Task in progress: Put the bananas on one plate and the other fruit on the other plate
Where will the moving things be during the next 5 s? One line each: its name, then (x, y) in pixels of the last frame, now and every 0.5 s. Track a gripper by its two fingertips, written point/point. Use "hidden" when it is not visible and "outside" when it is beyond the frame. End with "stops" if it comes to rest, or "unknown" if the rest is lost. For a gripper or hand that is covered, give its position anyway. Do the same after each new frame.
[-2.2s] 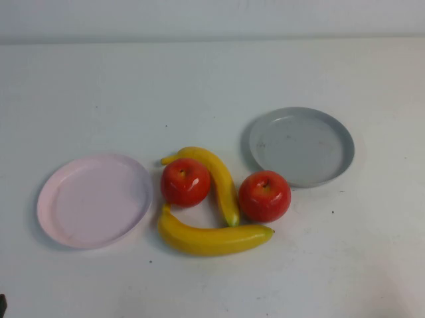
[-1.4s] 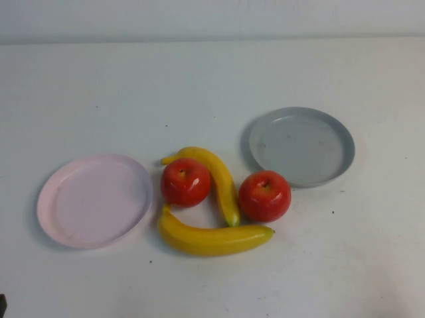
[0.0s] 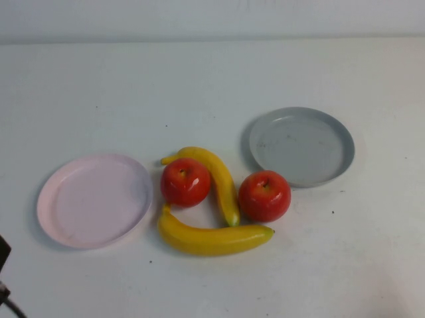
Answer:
red apple: (185, 182) (185, 182) (185, 182) (185, 182) (185, 182) (182, 172) (178, 162) (143, 175) (109, 187) (81, 197) (79, 198)
robot's left gripper: outside (53, 197)/(53, 197) (170, 188)/(170, 188) (174, 154)/(204, 176) (172, 153)/(204, 178) (172, 159)/(203, 182) (168, 142)/(198, 162) (65, 175)/(101, 189) (60, 171)/(101, 186) (157, 146)/(196, 170) (231, 168)/(258, 202)

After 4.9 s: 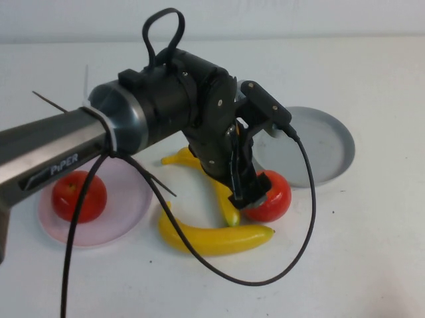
red apple: (79, 196) (80, 199) (80, 199) (80, 199) (80, 199) (78, 198) (73, 198) stops
red apple: (264, 196) (264, 196) (265, 195) (259, 185) (201, 171) (130, 175) (127, 189) (123, 193) (124, 189) stops
robot's left gripper: (225, 167)/(252, 200) (241, 167)/(268, 199) (254, 174)/(282, 205) (258, 175)/(283, 201) (172, 140)/(201, 164) (116, 148)/(149, 166) (112, 155)/(148, 177) (104, 162)/(121, 172) (55, 212)/(55, 212) (45, 199)/(45, 199) outside

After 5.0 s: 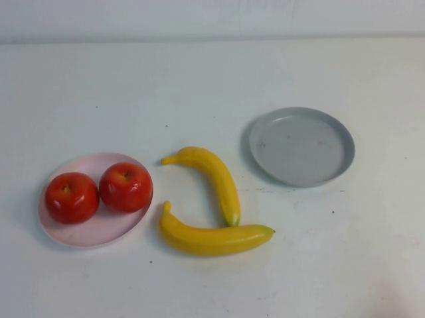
yellow banana: (213, 176) (213, 176) (213, 176) (213, 176) (213, 176) (213, 176) (213, 176) (213, 176) (213, 176) (213, 178) (249, 148)
robot's right gripper: outside outside outside outside outside outside (412, 215)/(412, 215) (263, 198)/(268, 195) (204, 165)/(227, 151) (208, 181)/(227, 168) (206, 161)/(220, 152)

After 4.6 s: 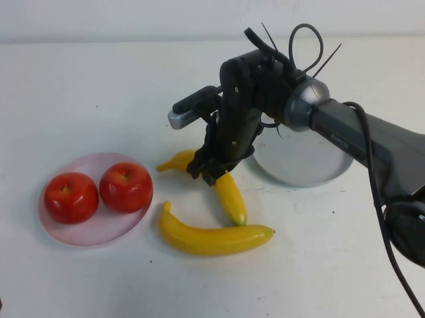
yellow banana: (213, 178) (258, 140) (303, 102) (308, 124) (307, 135) stops
yellow banana: (211, 237) (211, 237) (211, 237) (211, 237) (211, 237) (211, 237) (220, 223) (244, 187) (269, 151) (279, 140) (280, 147)
robot's right gripper: (209, 179)/(225, 169) (210, 139)/(224, 130) (300, 101)/(317, 96) (305, 133)/(323, 128) (264, 110)/(285, 98) (215, 233)/(221, 207) (207, 254)/(210, 223) (205, 259)/(208, 236) (241, 155)/(257, 144) (269, 153)/(293, 141) (261, 140)/(283, 128)

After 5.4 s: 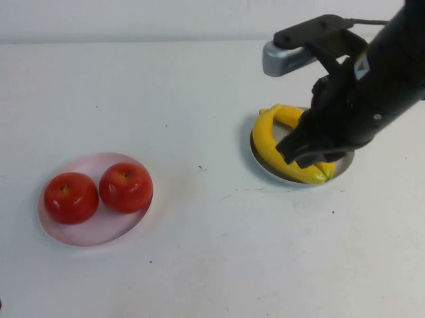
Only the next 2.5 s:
robot's right gripper: (301, 157)/(302, 156) (375, 217)/(375, 217) outside outside outside outside

